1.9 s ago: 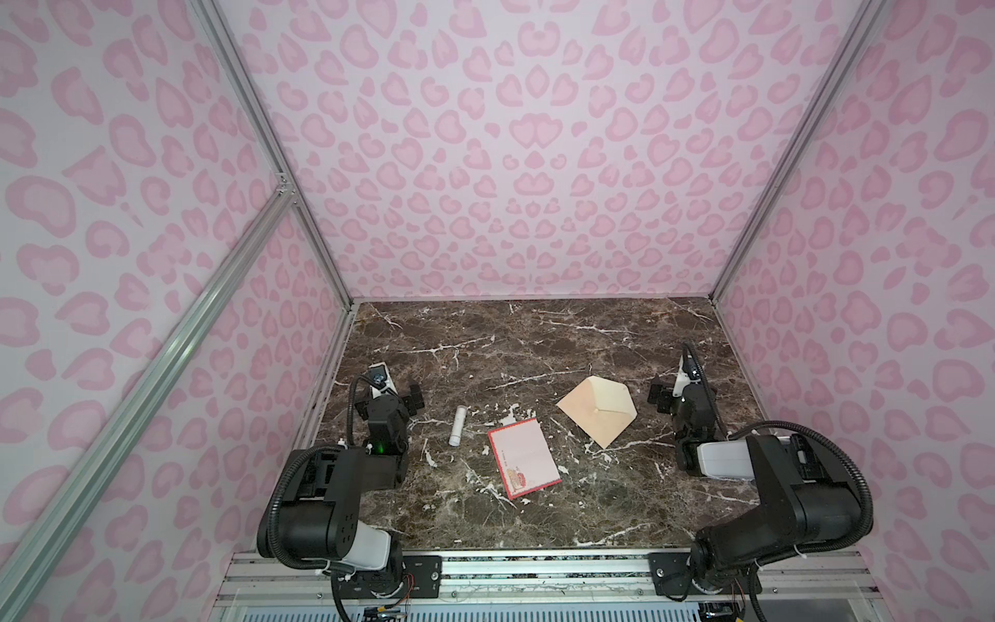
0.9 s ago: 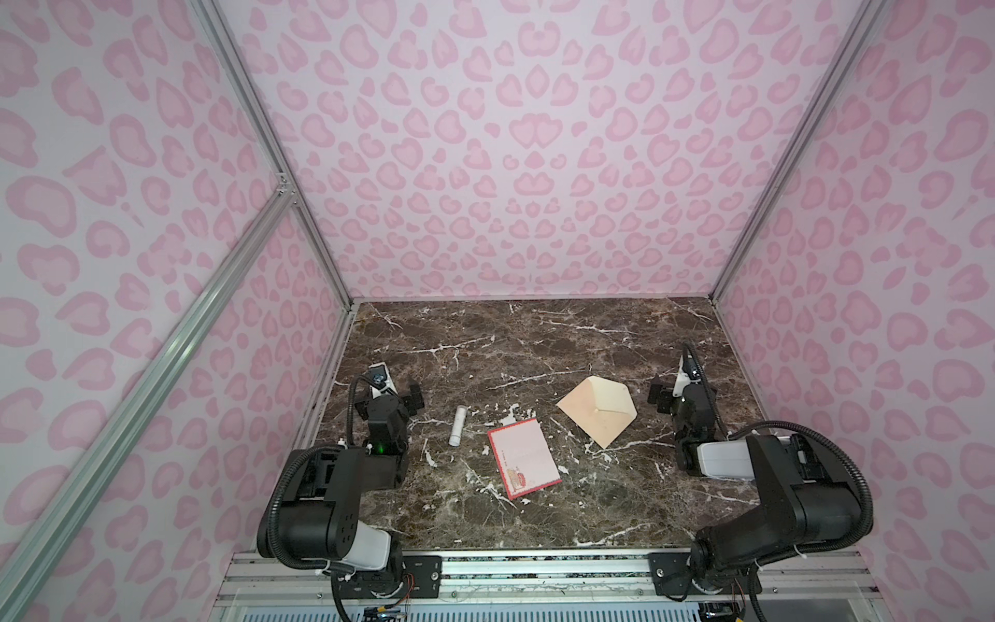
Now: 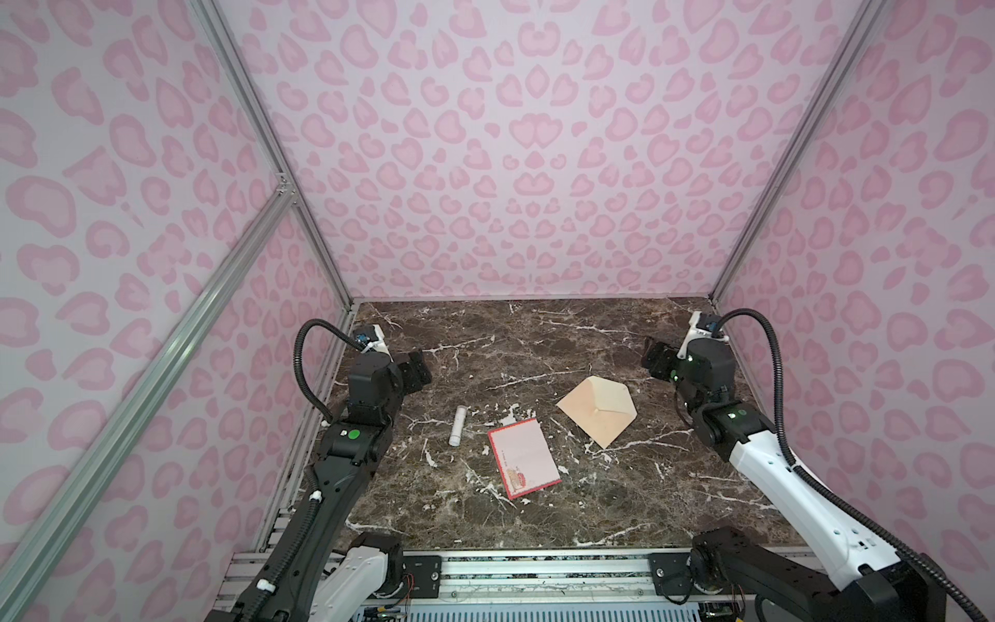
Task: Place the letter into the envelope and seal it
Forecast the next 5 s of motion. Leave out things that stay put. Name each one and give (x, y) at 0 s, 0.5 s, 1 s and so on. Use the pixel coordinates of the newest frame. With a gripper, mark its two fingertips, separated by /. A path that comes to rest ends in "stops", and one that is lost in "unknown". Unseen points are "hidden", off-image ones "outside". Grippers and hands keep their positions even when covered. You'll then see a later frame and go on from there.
robot's left gripper: (385, 362)/(421, 350) (435, 411)/(466, 405) (454, 438)/(484, 431) (473, 441)/(499, 435) (483, 437)/(508, 432) (478, 438)/(505, 432) (478, 445)/(503, 439) (481, 447)/(503, 441) (485, 443)/(506, 436) stops
robot's right gripper: (649, 338)/(682, 349) (555, 409)/(585, 407) (538, 439)/(564, 438) (534, 445)/(559, 446) (539, 442)/(559, 446) (536, 444)/(549, 446) (534, 444)/(542, 446) (532, 450)/(538, 451) stops

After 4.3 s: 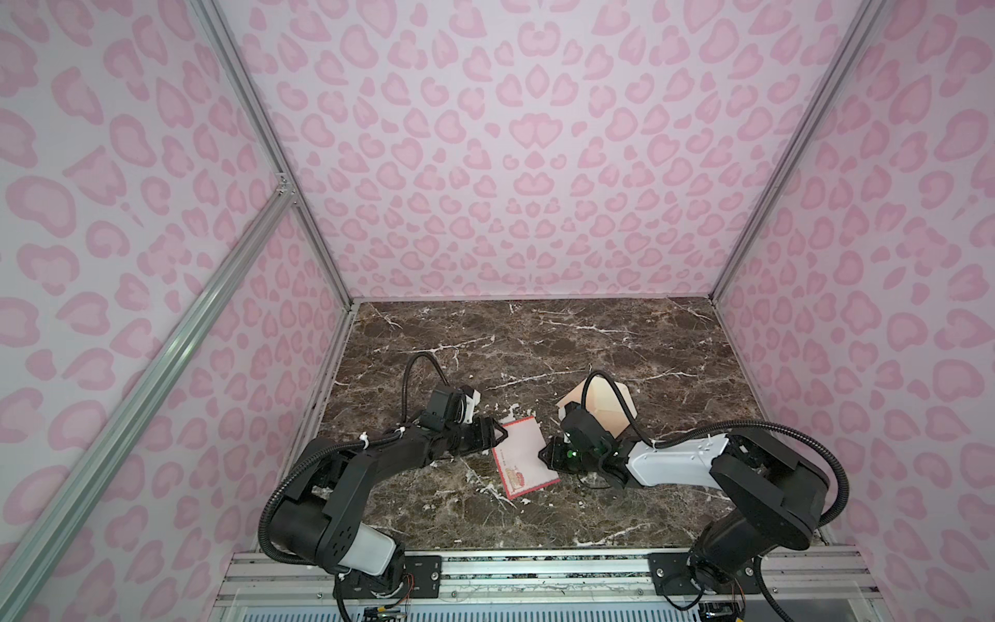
red-bordered letter: (524, 456) (523, 453) (521, 451) (521, 452) (520, 452) (516, 442) (503, 408) (502, 380) (507, 366) stops
robot's left gripper: (488, 441)/(507, 436) (490, 441)/(507, 436) (491, 442)/(504, 438) (493, 440)/(500, 437) (496, 439)/(497, 439) (495, 430)/(495, 430) (488, 393)/(488, 393) (486, 371)/(487, 371) (490, 363)/(490, 363) stops
robot's right gripper: (540, 455)/(546, 457) (538, 454)/(544, 456) (537, 454)/(542, 455) (537, 453)/(542, 455) (536, 455)/(542, 456) (533, 437)/(547, 441) (561, 413)/(577, 418) (572, 415)/(586, 420) (553, 408)/(567, 413) (534, 394)/(545, 404) (521, 385)/(521, 396)

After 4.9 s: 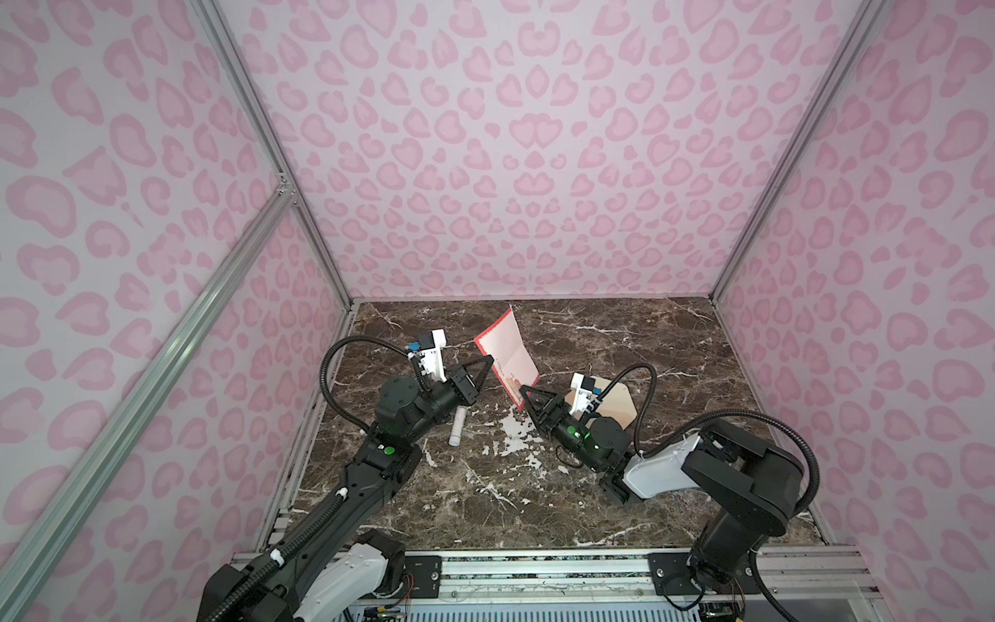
red-bordered letter: (508, 358) (510, 362) (511, 367) (516, 370) (526, 371) (549, 374) (563, 390) (555, 400) stops
robot's left gripper: (492, 358)/(492, 358) (490, 364)/(491, 364) (489, 367)/(489, 367) (485, 370)/(486, 370) (462, 375)/(483, 373) (440, 384)/(467, 380) (478, 388)/(495, 386) (506, 383)/(514, 383) (522, 382)/(527, 386) (525, 384)/(531, 390) (530, 384)/(535, 391)
robot's right gripper: (522, 387)/(525, 399) (521, 382)/(520, 389) (523, 383)/(523, 387) (529, 383)/(529, 383) (540, 384)/(540, 384) (562, 383)/(563, 383) (584, 400)/(584, 400) (579, 409)/(579, 408) (579, 403)/(579, 403) (577, 400)/(577, 400) (569, 399)/(569, 399)

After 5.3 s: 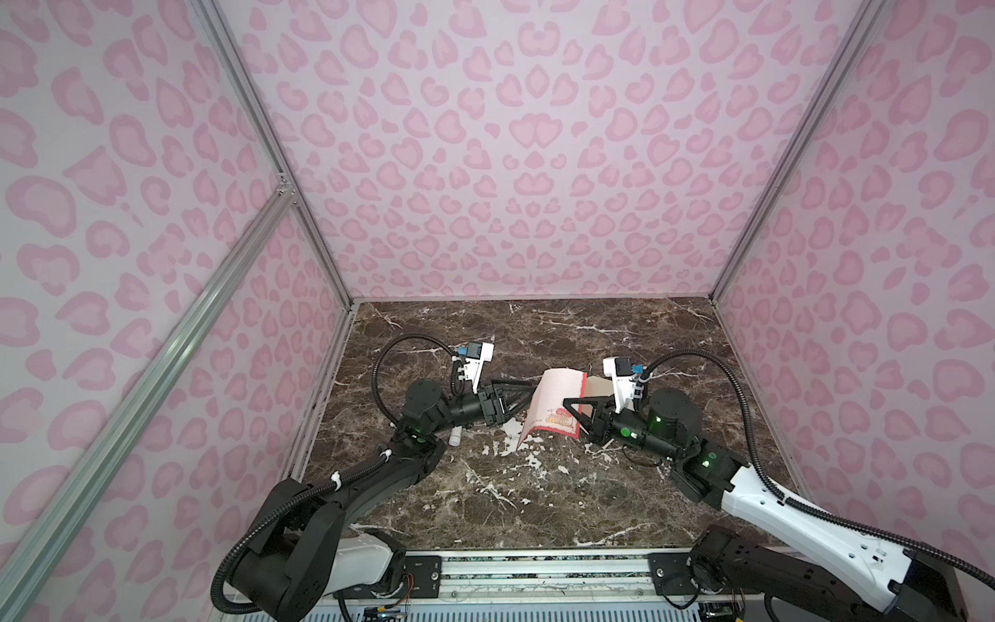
red-bordered letter: (554, 403) (552, 401) (546, 409) (544, 411) (544, 412) (539, 411) (529, 418) (536, 451) (538, 465) (538, 476) (533, 474)
robot's left gripper: (532, 386)/(537, 393) (532, 386)/(537, 394) (533, 388)/(538, 395) (534, 391)/(536, 394) (535, 392)/(536, 393) (533, 391)/(533, 391) (522, 399)/(522, 399) (534, 431)/(534, 431) (539, 449)/(539, 449) (541, 460)/(541, 461) (540, 466)/(540, 467)
robot's right gripper: (564, 401)/(565, 401) (558, 398)/(559, 398) (548, 402)/(549, 402) (547, 407)/(548, 407) (549, 411)/(549, 411) (561, 418)/(569, 411) (592, 422)/(605, 407) (574, 436)/(583, 412) (560, 453)/(563, 426) (553, 464)/(554, 440) (549, 463)/(549, 463)

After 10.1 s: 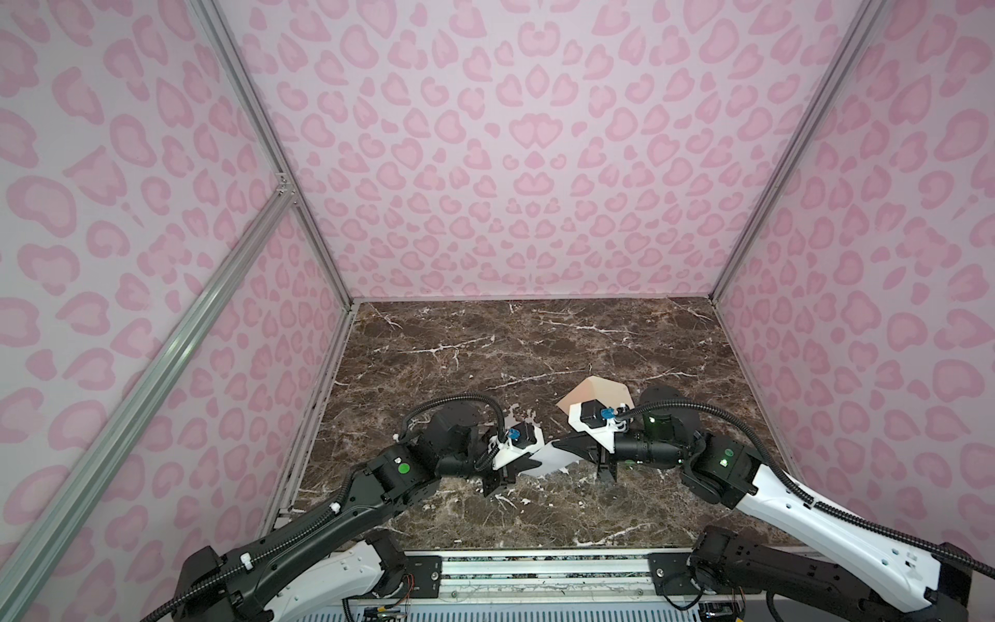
red-bordered letter: (547, 460) (543, 462) (548, 466) (551, 466) (554, 465) (554, 463) (529, 418) (515, 398) (507, 393) (500, 389) (493, 384)
robot's left gripper: (540, 463)/(540, 464) (539, 464)/(539, 464) (540, 456)/(543, 470) (549, 463)/(549, 467) (544, 467)/(544, 473) (542, 469)/(542, 469) (520, 423)/(520, 424) (508, 407)/(508, 407) (494, 389)/(494, 389) stops
robot's right gripper: (553, 443)/(553, 442) (551, 458)/(553, 440) (551, 455)/(551, 454) (556, 457)/(556, 456) (560, 451)/(560, 450) (562, 451)/(562, 446) (567, 451)/(575, 420) (574, 439)/(588, 413) (566, 452)/(579, 428) stops

